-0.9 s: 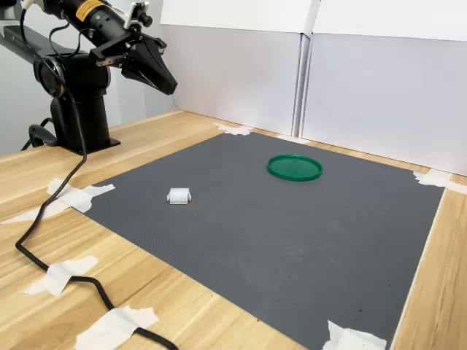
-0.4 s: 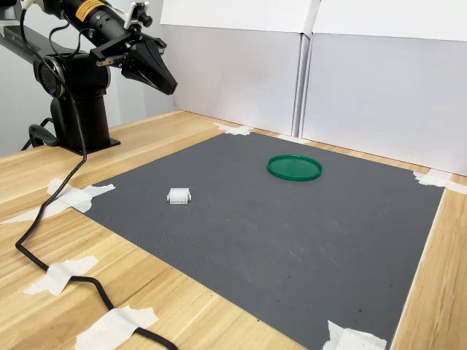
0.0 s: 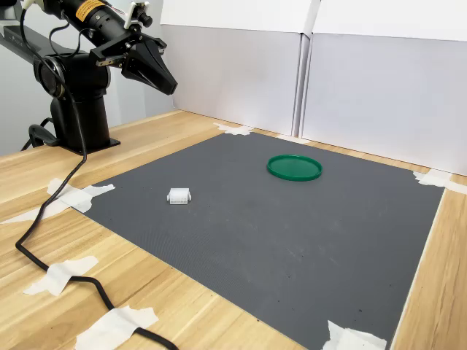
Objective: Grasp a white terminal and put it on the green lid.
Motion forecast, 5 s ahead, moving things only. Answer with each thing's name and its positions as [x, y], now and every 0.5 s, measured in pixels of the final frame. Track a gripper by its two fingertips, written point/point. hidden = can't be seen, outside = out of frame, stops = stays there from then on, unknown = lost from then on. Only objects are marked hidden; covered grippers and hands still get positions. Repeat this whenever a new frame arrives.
gripper: [172, 91]/[172, 91] [177, 85]/[177, 85] [171, 94]/[171, 94] [168, 88]/[163, 91] [168, 88]/[157, 97] [170, 96]/[160, 111] [162, 126]/[155, 146] [166, 150]/[161, 172] [175, 162]/[179, 182] [171, 183]/[175, 206] [173, 191]/[174, 201]

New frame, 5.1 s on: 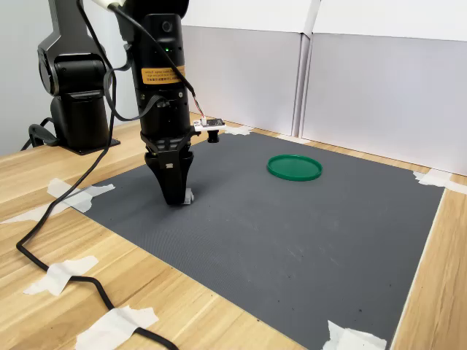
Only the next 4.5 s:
white terminal: [182, 196] [192, 157] [238, 120] [285, 125] [287, 138] [288, 150] [290, 163] stops
gripper: [174, 191]/[175, 201] [184, 148]/[185, 155] [233, 111]/[240, 117] [276, 124]/[285, 130] [279, 151]/[288, 158] [283, 139]/[302, 150] [265, 99]/[267, 100] [193, 59]/[193, 59] [165, 80]/[165, 80] [157, 78]/[157, 78]

